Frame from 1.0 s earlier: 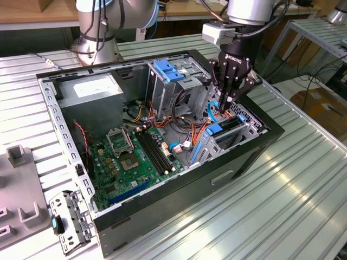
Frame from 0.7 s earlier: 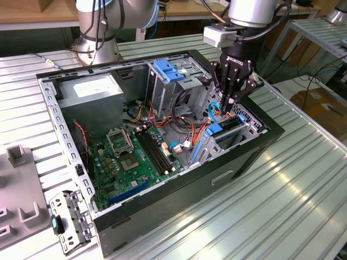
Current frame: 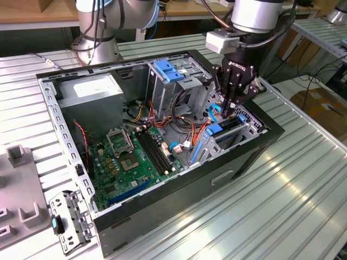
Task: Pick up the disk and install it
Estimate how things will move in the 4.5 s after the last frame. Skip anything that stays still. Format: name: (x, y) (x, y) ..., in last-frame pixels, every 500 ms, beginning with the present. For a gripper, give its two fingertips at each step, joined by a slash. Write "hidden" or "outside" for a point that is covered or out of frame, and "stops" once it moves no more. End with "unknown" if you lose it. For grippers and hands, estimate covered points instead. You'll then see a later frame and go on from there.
gripper: (227, 111)/(229, 113) (228, 114)/(230, 116) (228, 115)/(230, 116) (228, 115)/(230, 117) (228, 115)/(230, 117) (228, 115)/(230, 117) (228, 115)/(230, 116) (229, 116)/(231, 117) (228, 119)/(230, 121) (228, 116)/(232, 120)

